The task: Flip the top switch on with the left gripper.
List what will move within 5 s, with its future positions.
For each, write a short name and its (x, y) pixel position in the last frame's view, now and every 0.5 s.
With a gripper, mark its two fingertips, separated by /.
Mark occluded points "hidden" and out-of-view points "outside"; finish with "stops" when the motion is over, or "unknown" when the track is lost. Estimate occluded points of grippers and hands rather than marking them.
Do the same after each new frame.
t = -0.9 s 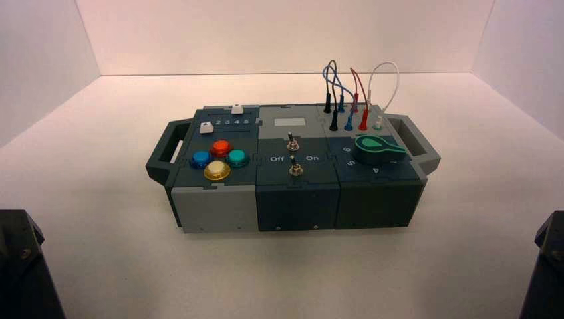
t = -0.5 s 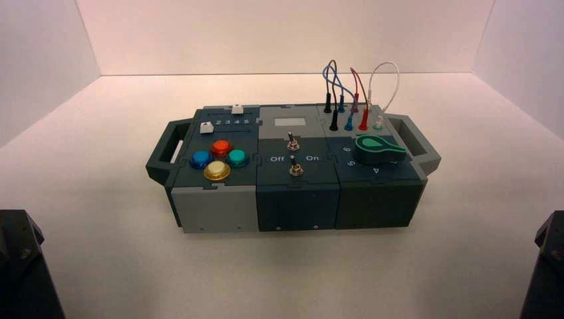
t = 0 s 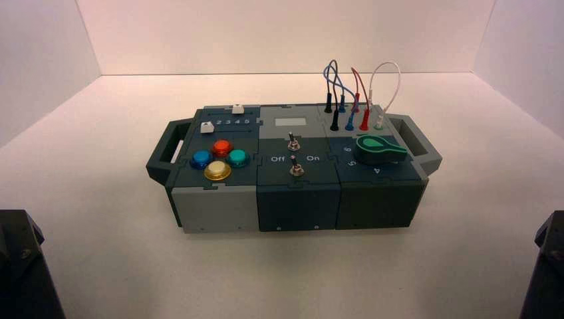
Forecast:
robot's left gripper: outside outside (171, 55)/(171, 55) (228, 97)/(228, 97) (257, 97)/(257, 97) (265, 94)/(266, 94) (265, 115)/(266, 115) (268, 132)/(268, 132) (278, 135)/(279, 135) (279, 140)/(279, 140) (289, 137)/(289, 137)
robot's right gripper: outside outside (479, 50)/(480, 50) (461, 94)/(461, 94) (432, 121)/(432, 121) (422, 137)/(423, 137) (419, 148)/(419, 148) (413, 150)/(413, 150) stops

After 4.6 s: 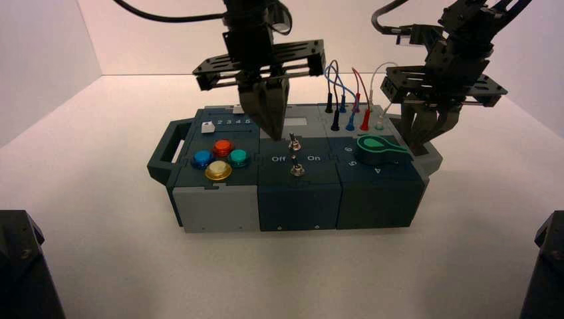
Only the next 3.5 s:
robot's left gripper: (283, 136)/(283, 136) (290, 138)/(290, 138) (291, 137)/(291, 137) (292, 140)/(293, 140) (294, 140)/(294, 140) (314, 134)/(314, 134) (316, 134)/(317, 134) (311, 119)/(311, 119)

